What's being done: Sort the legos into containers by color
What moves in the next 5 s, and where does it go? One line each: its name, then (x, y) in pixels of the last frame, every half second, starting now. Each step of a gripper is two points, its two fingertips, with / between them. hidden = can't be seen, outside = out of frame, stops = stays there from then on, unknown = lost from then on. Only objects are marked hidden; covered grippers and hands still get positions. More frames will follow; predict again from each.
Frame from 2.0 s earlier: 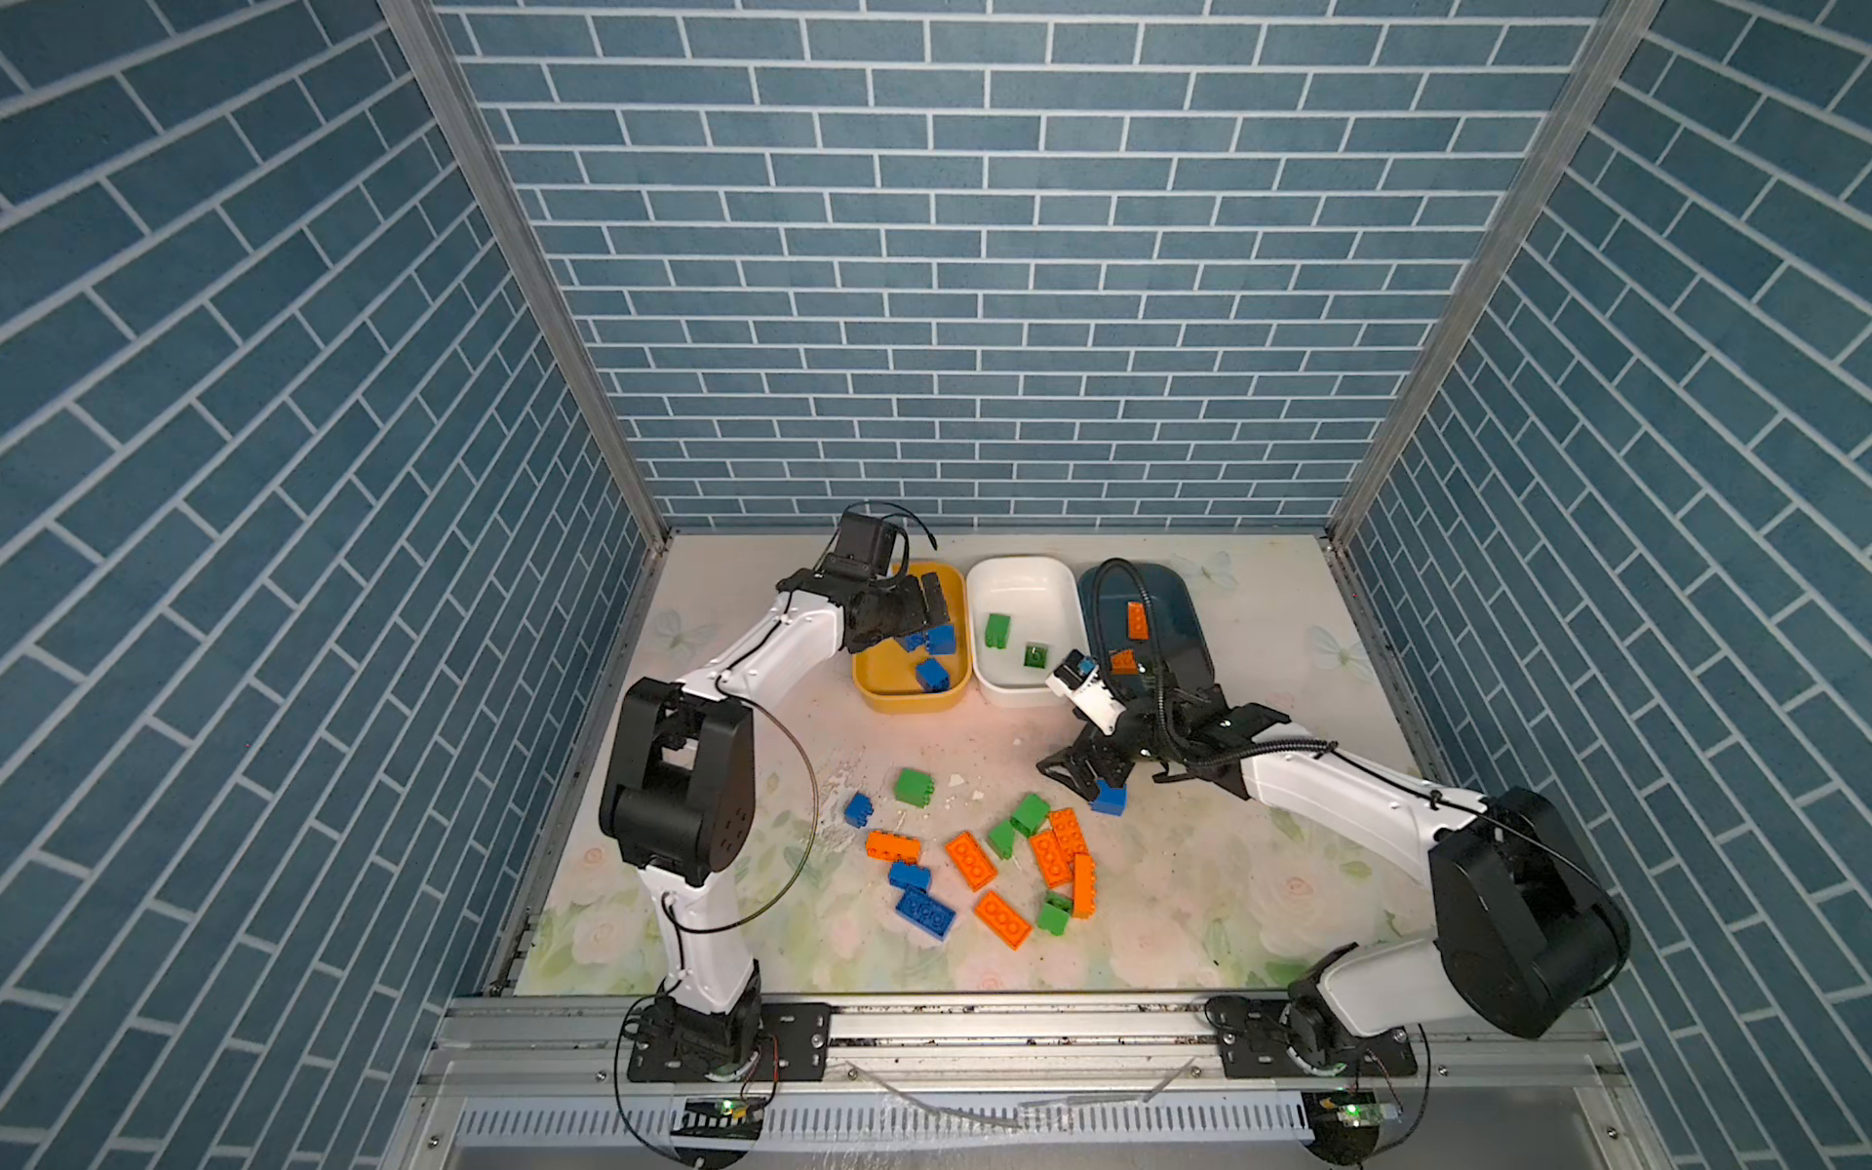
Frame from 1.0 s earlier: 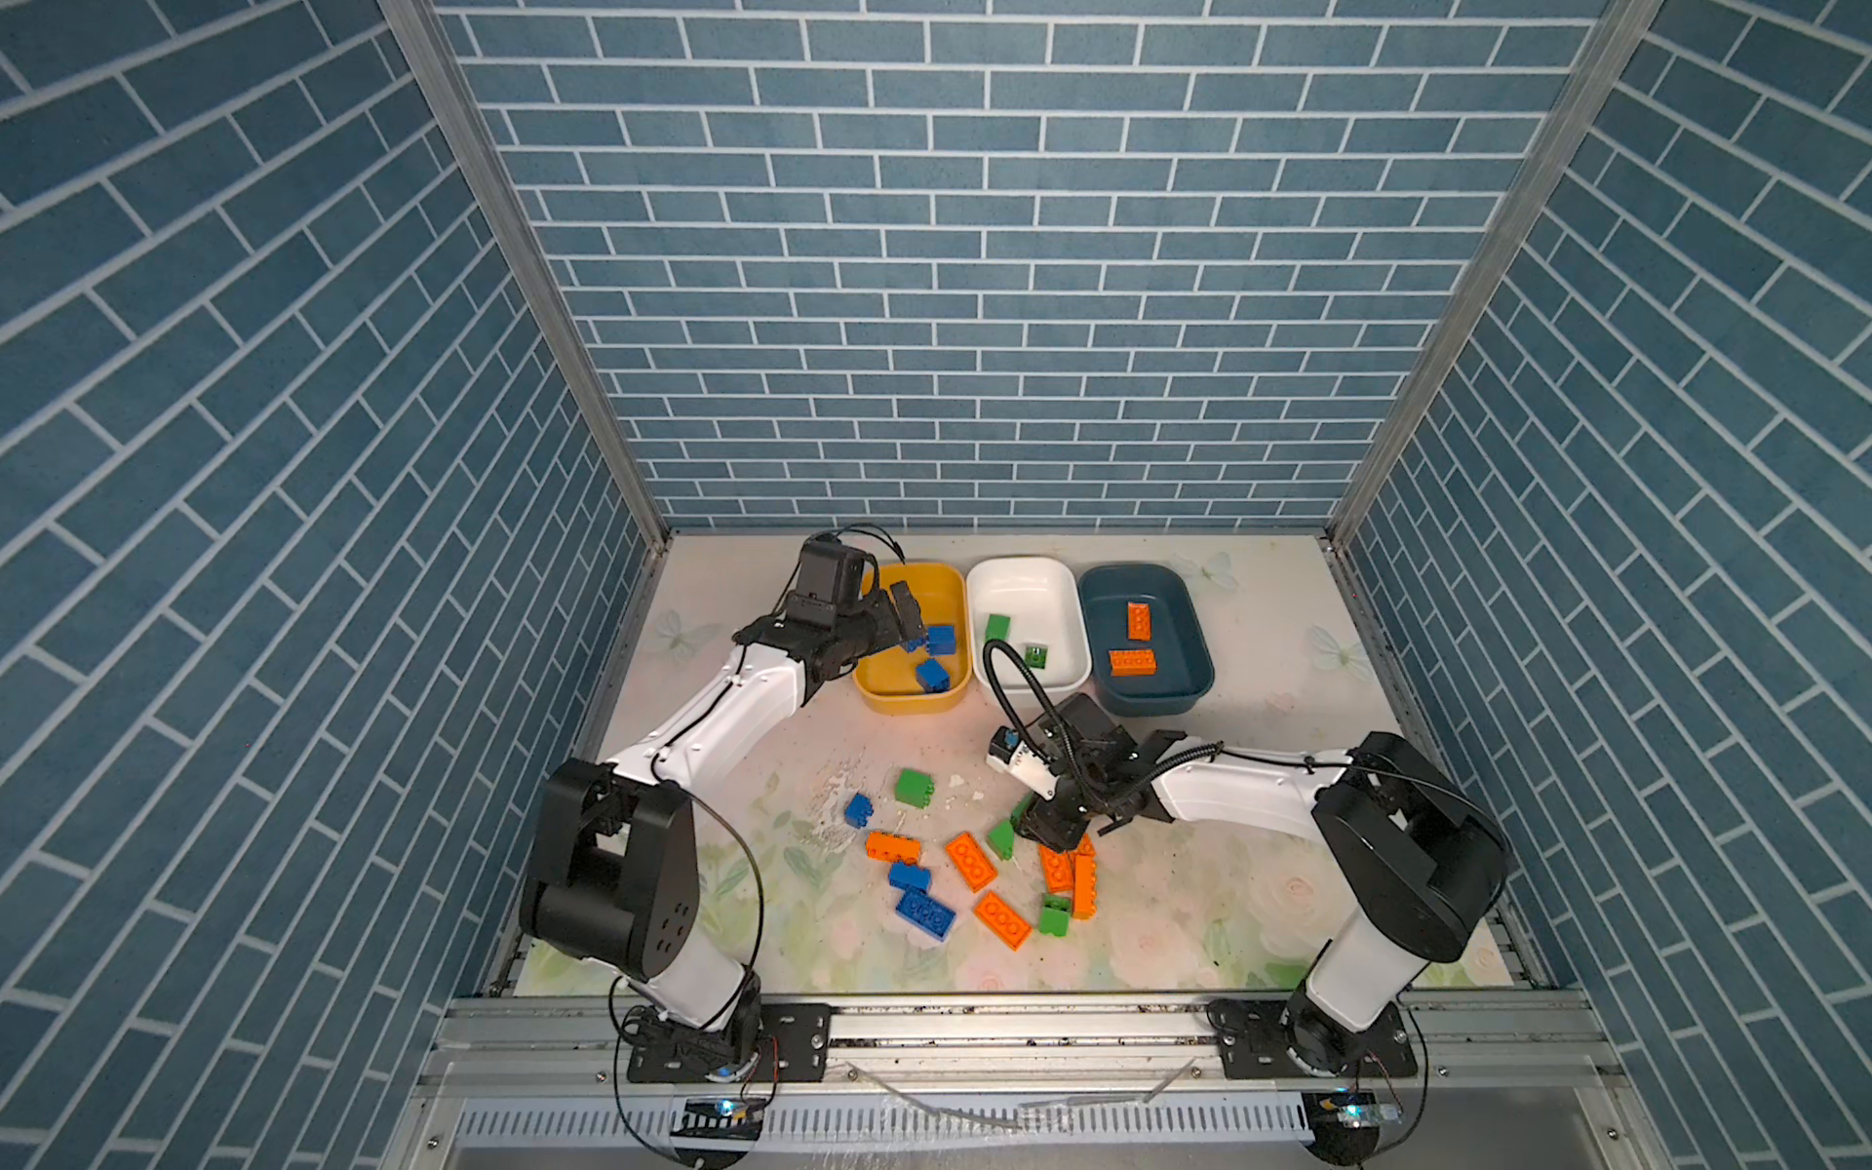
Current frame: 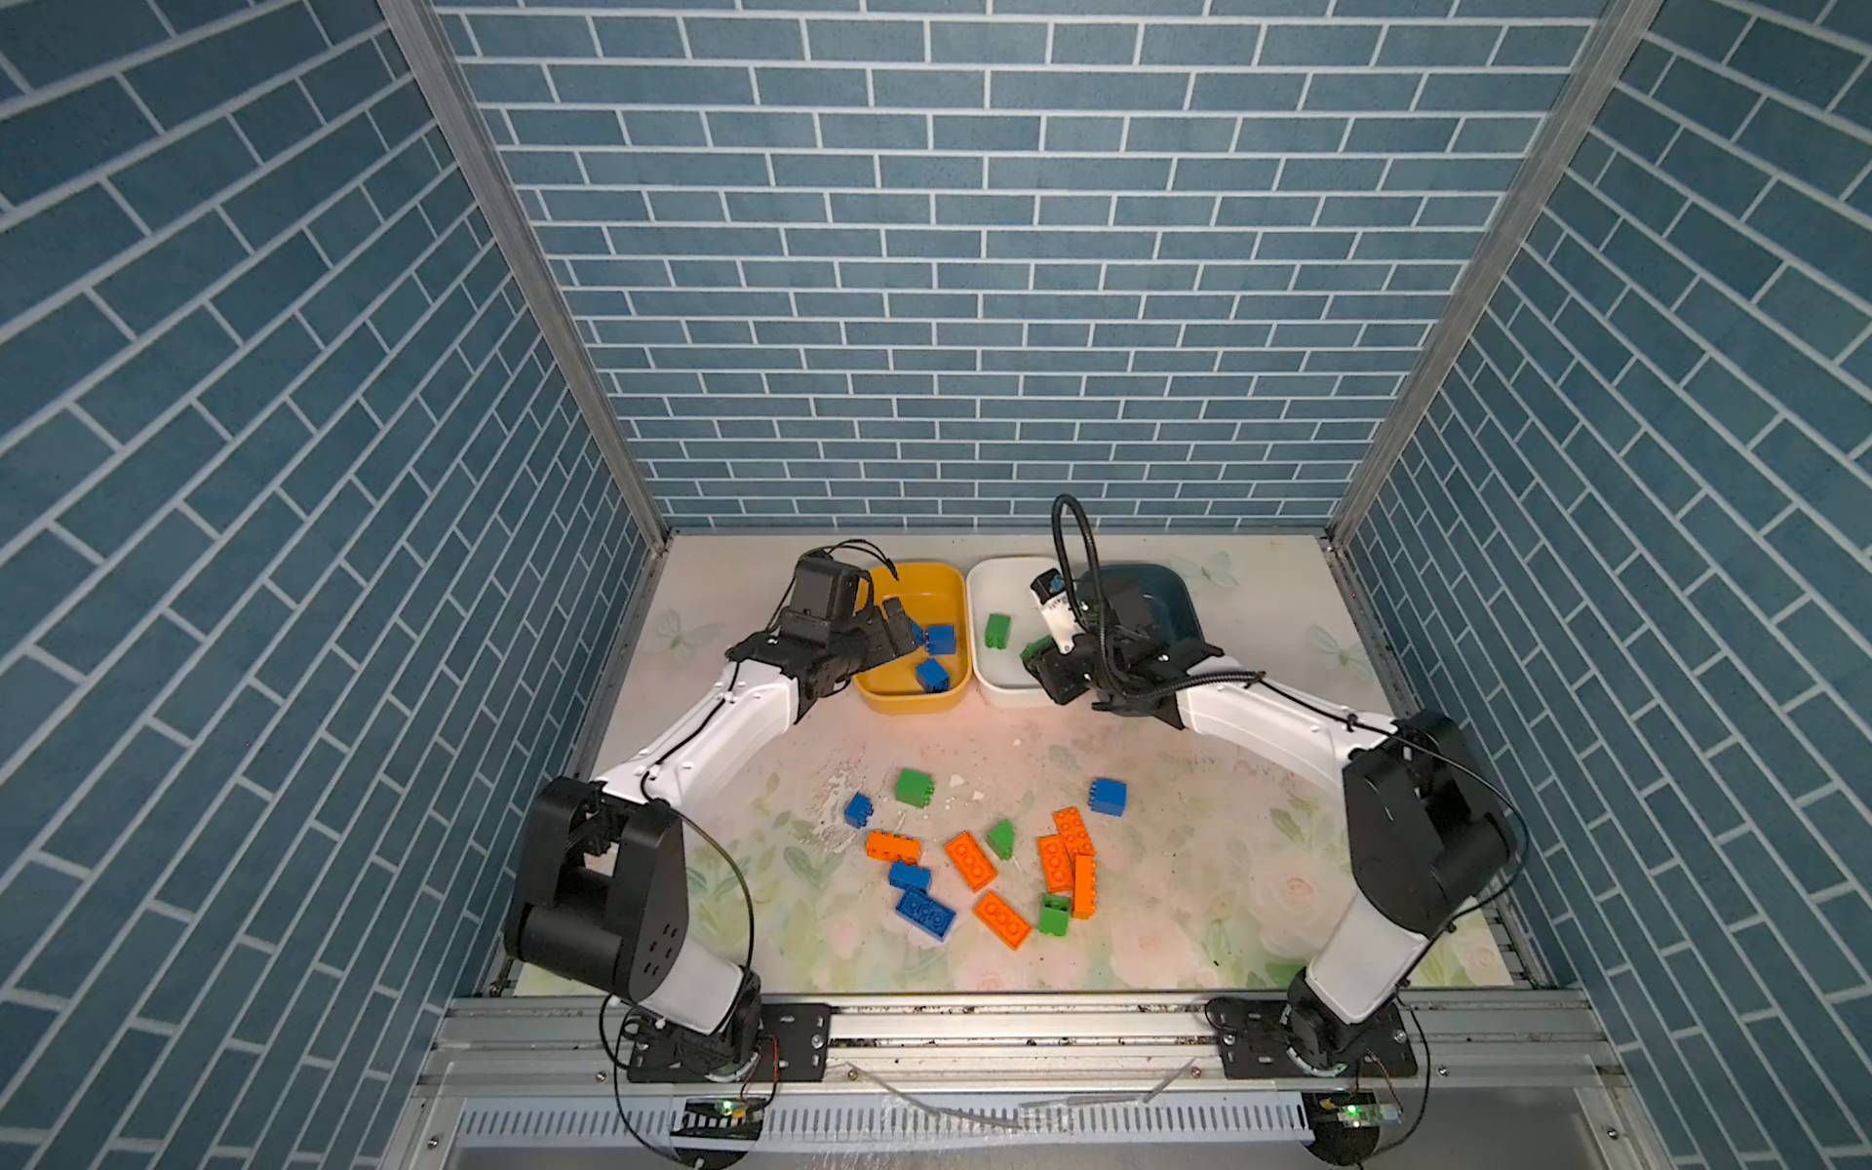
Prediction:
green square lego: (1035, 655) hidden (1001, 662) stops
small green lego: (1000, 839) (1000, 839) (1000, 839) (1000, 839) (1000, 839) (999, 838) (992, 831) (986, 823) (984, 812) (983, 801) hidden
robot's left gripper: (845, 650)/(908, 624) (843, 664)/(908, 642) (838, 680)/(904, 657) (835, 690)/(901, 666) (834, 682)/(900, 658) (834, 682)/(900, 658) (837, 692)/(904, 669) (832, 718)/(900, 695) (834, 724)/(902, 701) (837, 727)/(905, 706) (867, 746)/(939, 747)
robot's right gripper: (1026, 663)/(1050, 649) (1006, 645)/(1031, 634) (994, 667)/(1036, 643) (1000, 799)/(1009, 744) (1015, 875)/(999, 819) (1010, 861)/(998, 823) (996, 839)/(990, 812) (984, 846)/(976, 799) (980, 854)/(973, 817) (973, 833)/(969, 809) (1016, 673)/(1029, 655)

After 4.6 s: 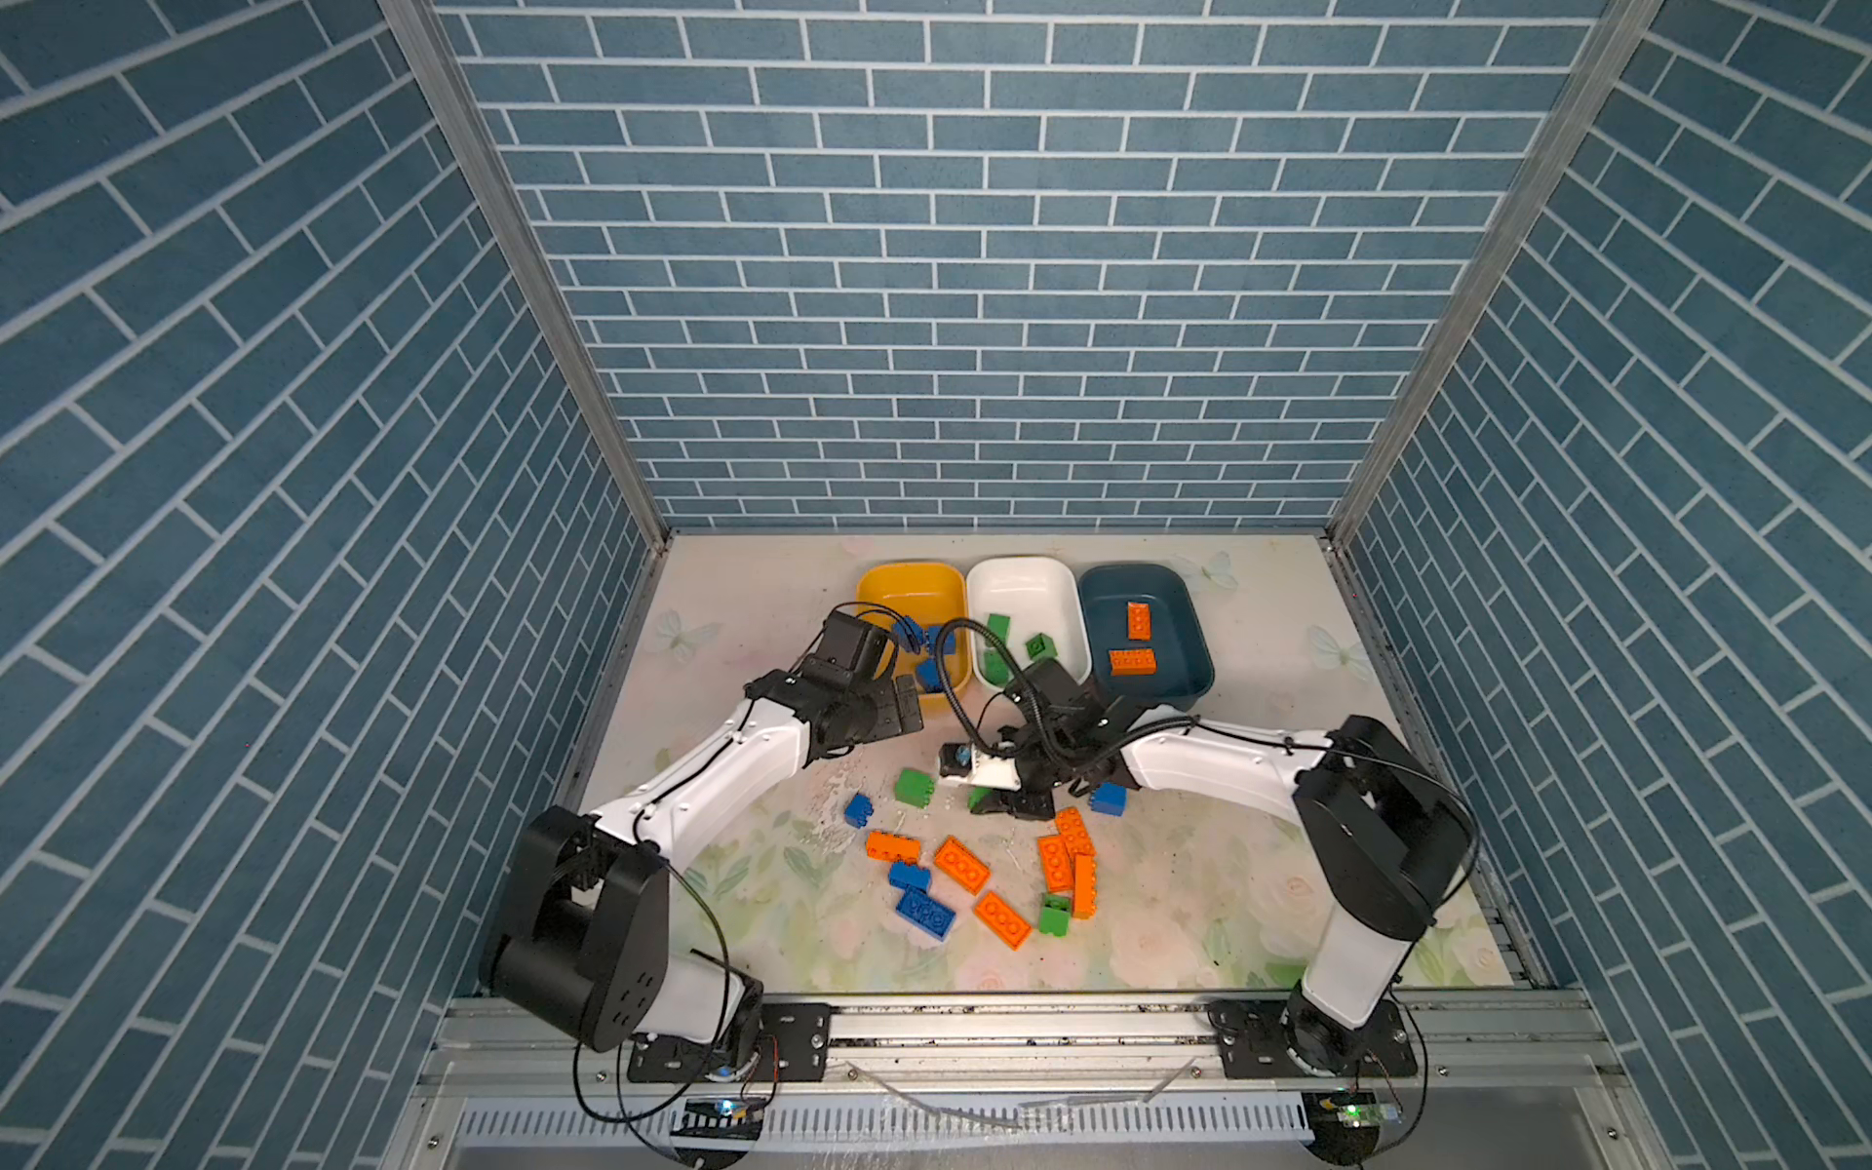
small green lego: (983, 799) hidden hidden (1012, 655) stops
green square lego: (913, 787) hidden hidden hidden hidden hidden hidden (1018, 626) stops
robot's left gripper: (842, 726)/(913, 709) (876, 757)/(946, 763) (895, 782)/(949, 795) (912, 776)/(943, 784) (979, 678)/(1010, 682) (1031, 615)/(1060, 614) (1015, 617)/(1073, 612) (1003, 599)/(1069, 592) (990, 606)/(1055, 597) (982, 610)/(1047, 601) (959, 624)/(1024, 612)
robot's right gripper: (976, 808)/(974, 783) (1018, 668)/(1032, 653) (1002, 630)/(1041, 605) (1041, 642)/(1104, 616) (1074, 698)/(1138, 684) (1092, 731)/(1150, 717) (1084, 816)/(1132, 808) (1073, 871)/(1113, 862) (1088, 883)/(1114, 876) (1099, 878)/(1115, 873) (1122, 754)/(1139, 750)

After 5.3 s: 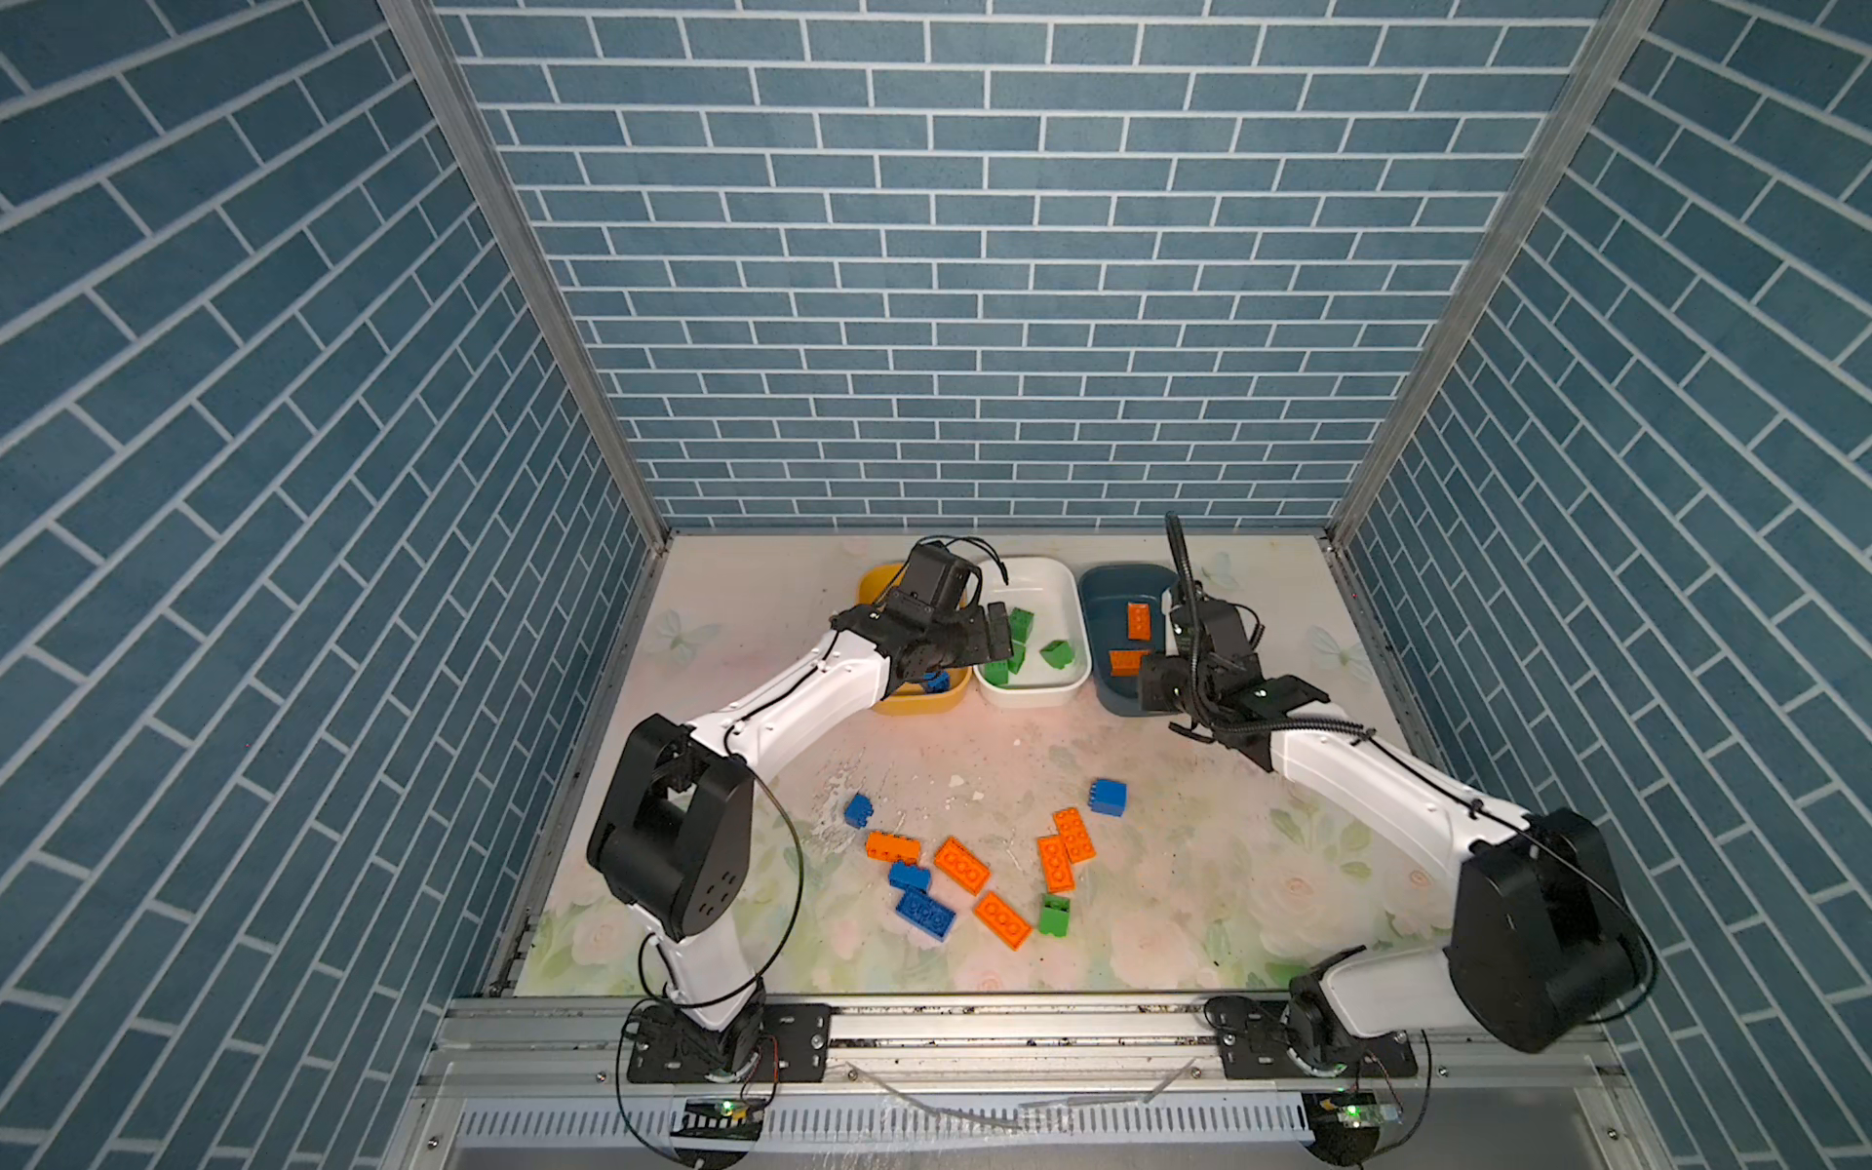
blue square lego: (1109, 796) (1109, 796) (1109, 796) (1109, 796) (1109, 796) (1106, 793) (1086, 739) (1061, 717) (1030, 704) (991, 687) hidden
robot's left gripper: (941, 644)/(1008, 631) (915, 661)/(984, 648) (904, 663)/(974, 649) (887, 666)/(956, 650) (885, 672)/(954, 656) (902, 675)/(969, 660) (950, 696)/(1007, 693) (1007, 722)/(1049, 721) (1027, 713)/(1050, 713) (1002, 702)/(1021, 701) (907, 652)/(930, 649)
robot's right gripper: (1146, 666)/(1163, 665) (1167, 628)/(1183, 628) (1138, 658)/(1188, 644) (1109, 795)/(1131, 756) (1113, 827)/(1122, 783) (1108, 811)/(1112, 785) (1090, 760)/(1096, 736) (1055, 721)/(1063, 697) (1025, 720)/(1032, 696) (1020, 719)/(1039, 674) (1070, 694)/(1132, 651)

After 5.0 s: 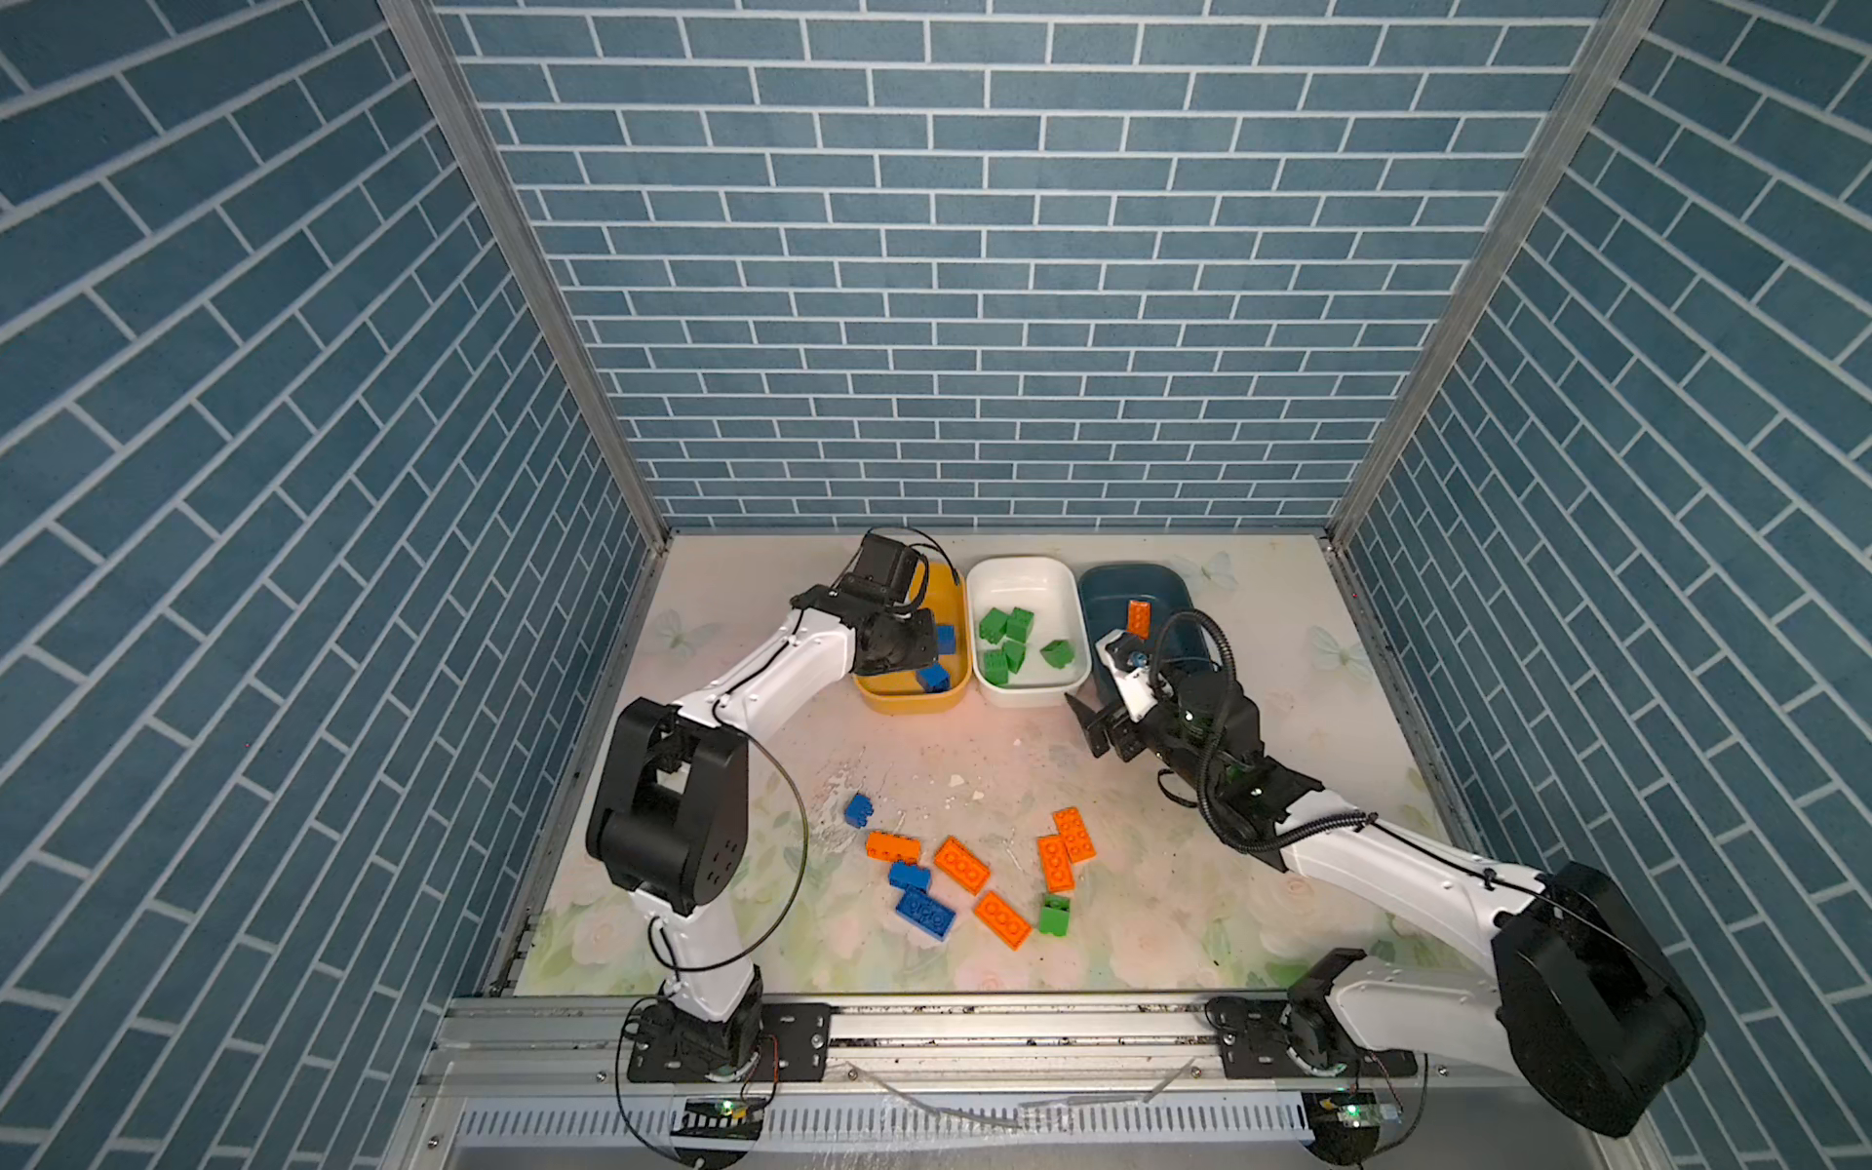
long orange lego: (1073, 837) (1073, 837) (1073, 837) (1073, 837) (1073, 837) hidden (1073, 837) hidden hidden hidden (1136, 696)
long orange lego: (1056, 863) (1056, 863) (1056, 863) (1056, 863) (1056, 863) (1051, 858) (1033, 834) stops
long orange lego: (892, 845) (892, 845) (892, 845) (892, 845) (892, 845) (892, 845) (892, 845) (892, 845) (895, 846) (907, 845) (942, 832)
robot's left gripper: (907, 652)/(930, 649) (863, 639)/(886, 641) (847, 653)/(911, 653) (828, 758)/(902, 736) (812, 842)/(884, 801) (820, 862)/(888, 817) (828, 863)/(894, 817) (831, 861)/(896, 814) (835, 858)/(899, 812) (888, 846)/(956, 816) (944, 828)/(1012, 809)
robot's right gripper: (1070, 694)/(1132, 651) (1122, 663)/(1199, 648) (1111, 680)/(1184, 661) (1091, 689)/(1160, 665) (1042, 794)/(1085, 747) (1057, 837)/(1094, 816) (1053, 821)/(1093, 804) (1057, 836)/(1107, 814) (1066, 854)/(1094, 836) (1087, 831)/(1106, 820) (1135, 716)/(1156, 713)

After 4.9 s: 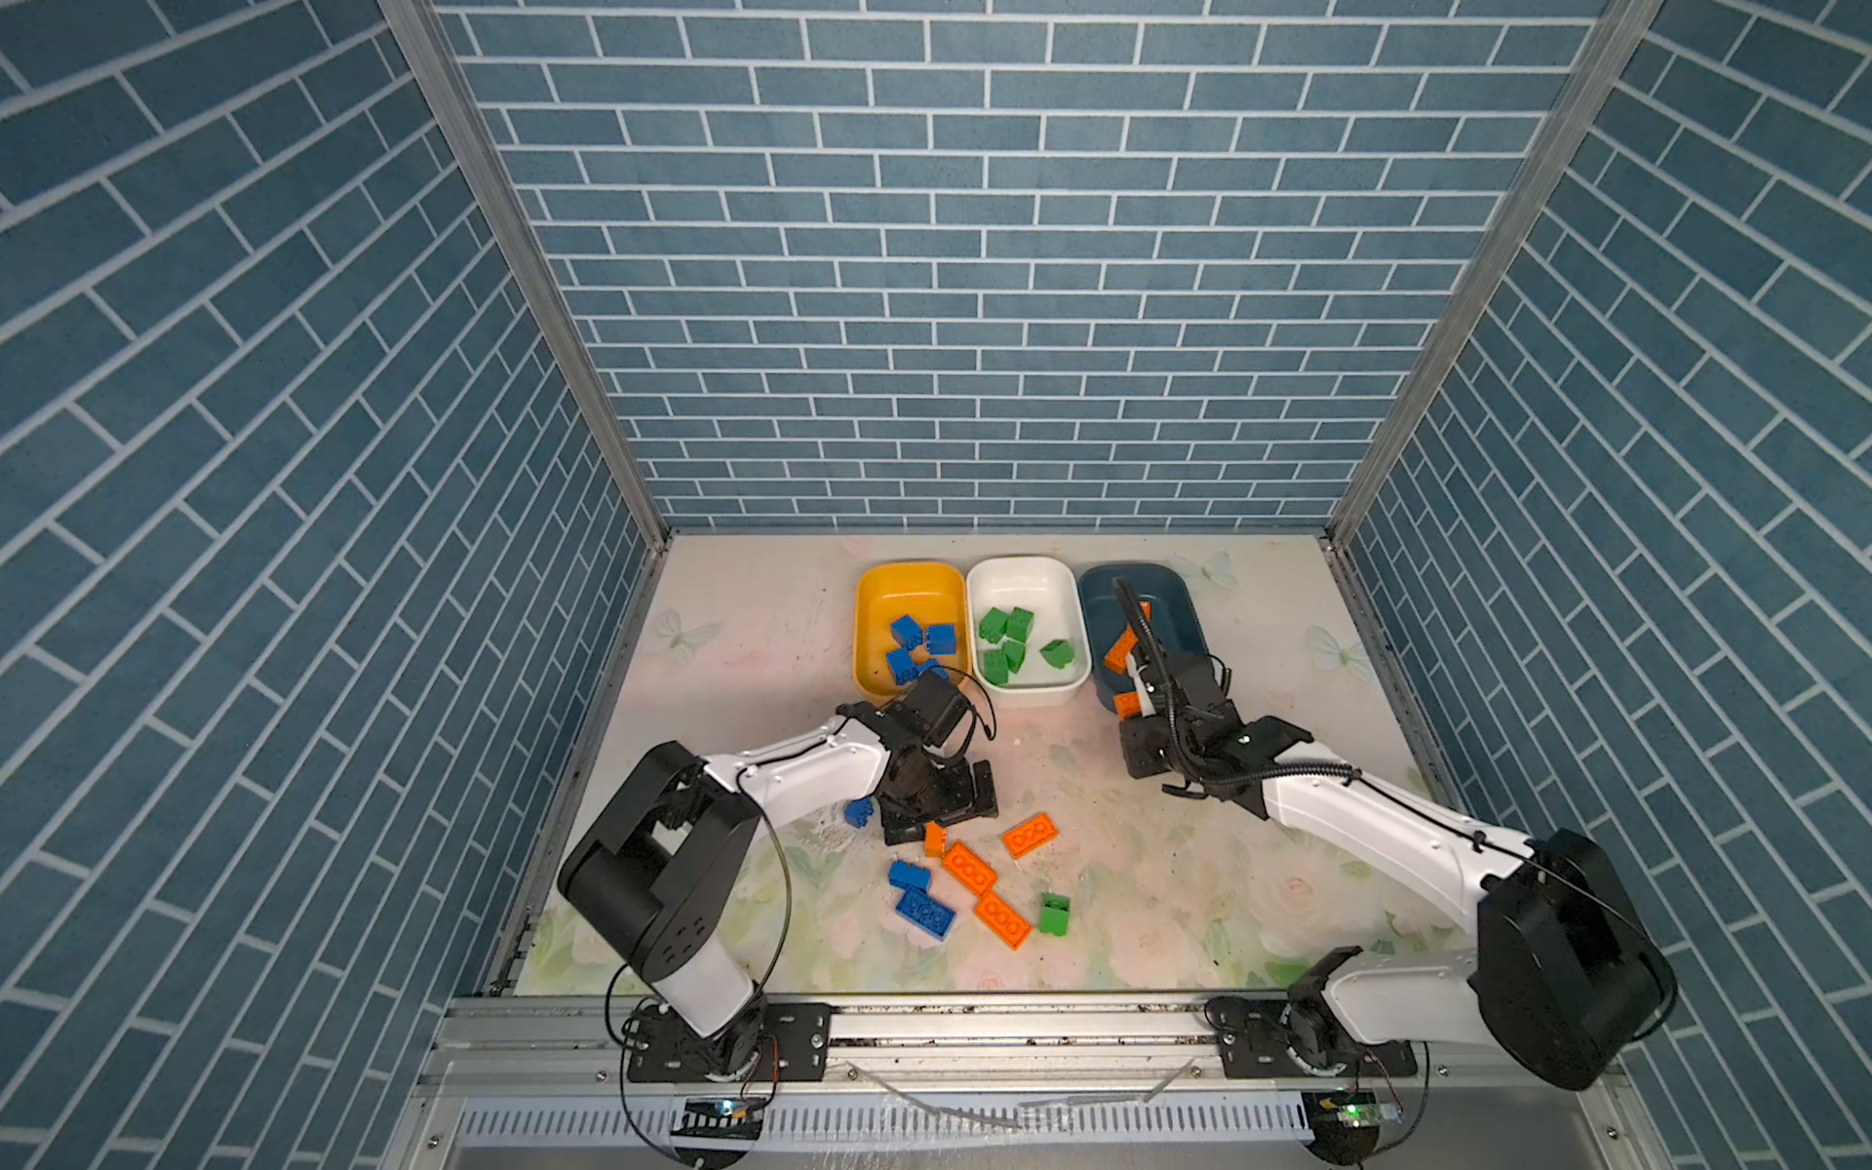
long orange lego: (1132, 708) (1150, 646) (1152, 652) (1161, 661) (1161, 661) (1161, 661) hidden hidden hidden hidden (1164, 661)
long orange lego: (1030, 834) (1030, 834) (1030, 834) (1030, 834) (1030, 834) (1025, 834) (1059, 733) hidden hidden hidden (1150, 664)
long orange lego: (933, 834) (977, 825) stops
robot's left gripper: (929, 836)/(998, 814) (988, 813)/(1055, 801) (974, 797)/(1045, 787) (916, 795)/(988, 776) (872, 806)/(942, 774) (865, 807)/(935, 771) (882, 799)/(954, 783) (928, 786)/(993, 810) (927, 798)/(983, 826) (896, 782)/(966, 798) (803, 791)/(874, 762)
robot's right gripper: (1126, 732)/(1147, 727) (1144, 671)/(1165, 669) (1130, 661)/(1169, 653) (1055, 737)/(1077, 706) (1035, 866)/(1027, 818) (1030, 862)/(1020, 826) (1044, 766)/(1046, 741) (1132, 660)/(1154, 650) (1131, 652)/(1177, 642) (1033, 748)/(1058, 702) (1001, 829)/(999, 772)

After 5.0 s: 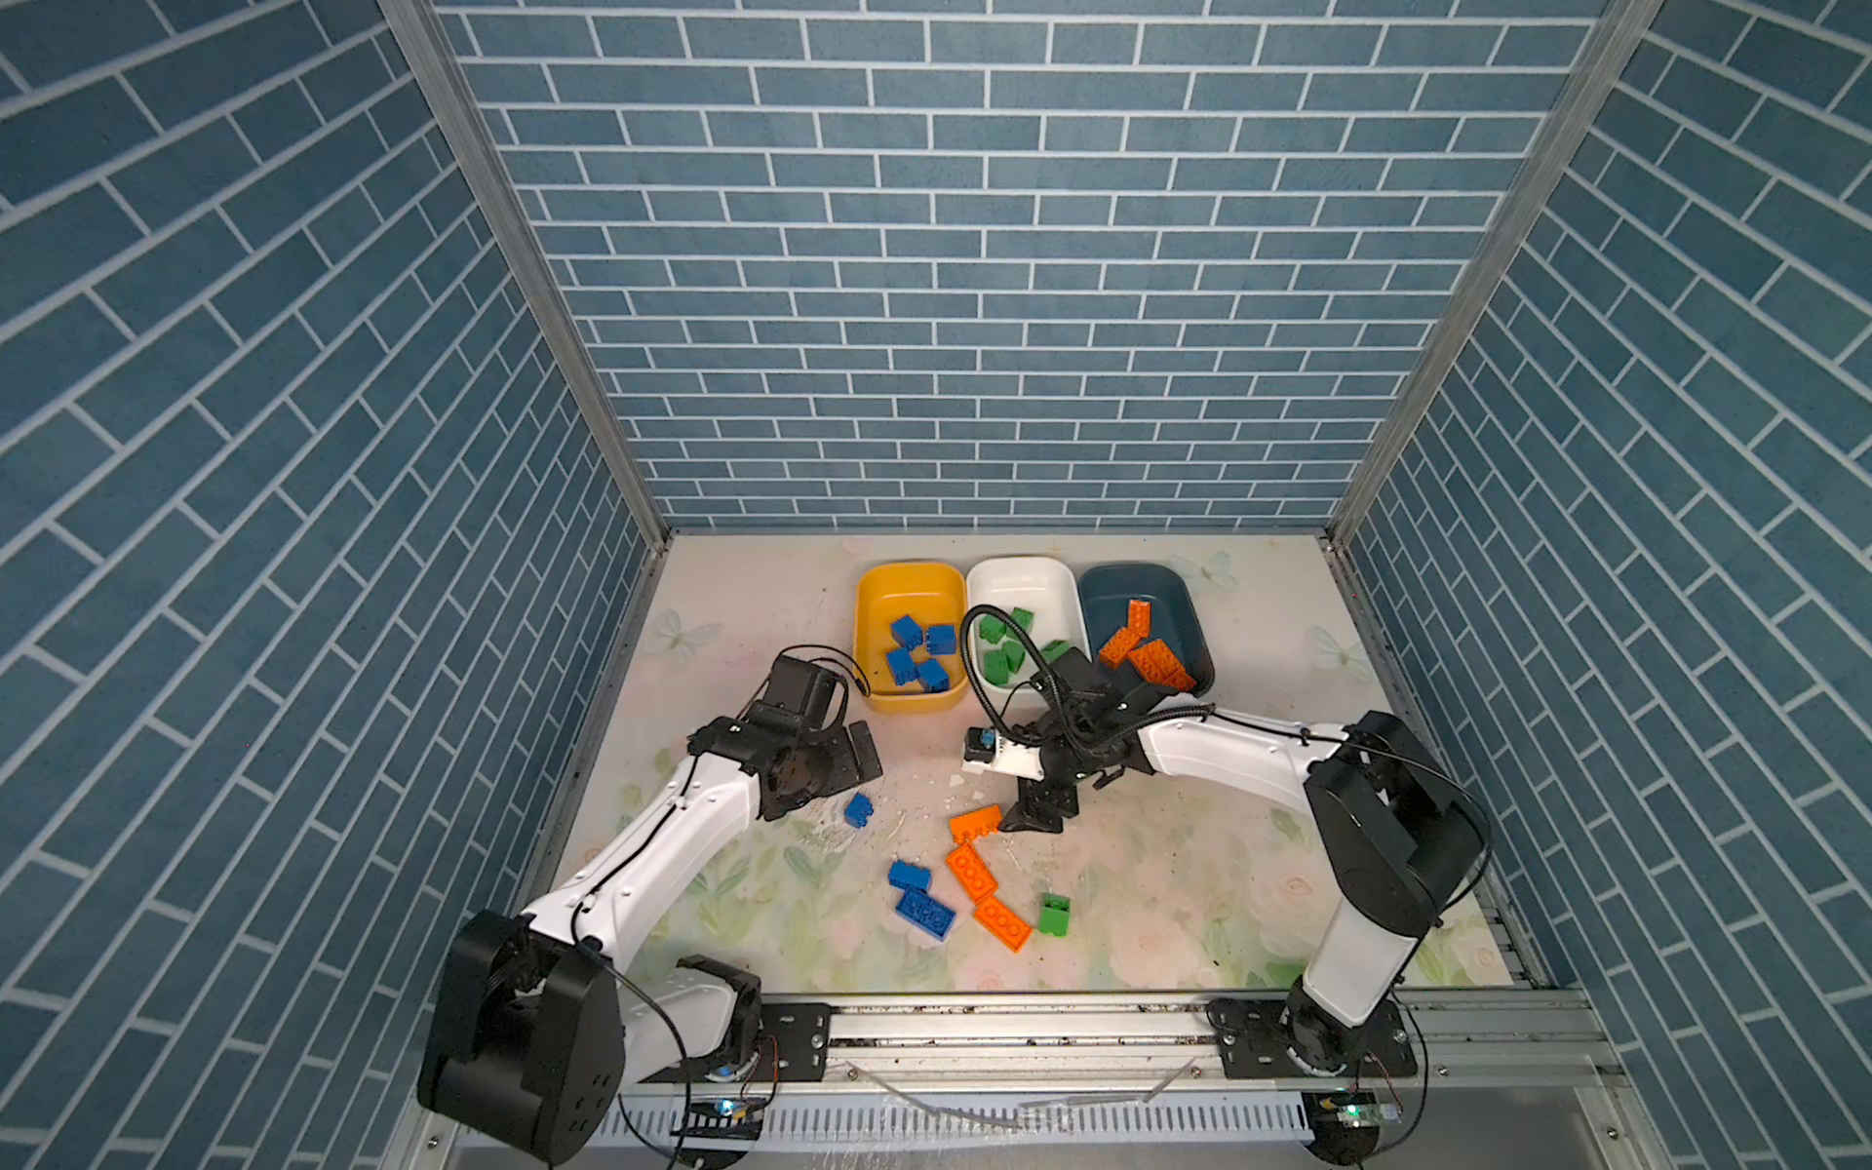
long orange lego: (977, 825) (975, 825) (974, 818) (1060, 715) (1143, 634) (1165, 625) (1126, 682) stops
robot's left gripper: (803, 791)/(874, 761) (814, 820)/(879, 780) (815, 824)/(881, 785) (810, 825)/(878, 788) (812, 827)/(881, 791) (828, 823)/(884, 792) (845, 826)/(880, 807) (852, 813)/(877, 800) (875, 691)/(901, 681) (894, 616)/(917, 610) (898, 618)/(952, 605)
robot's right gripper: (1001, 829)/(999, 772) (988, 837)/(979, 789) (983, 833)/(979, 818) (1050, 739)/(1054, 722) (1175, 636)/(1192, 632) (1152, 628)/(1192, 622) (1142, 617)/(1210, 612) (1152, 633)/(1220, 631) (1150, 650)/(1215, 652) (1160, 657)/(1225, 660) (1158, 670)/(1221, 671)

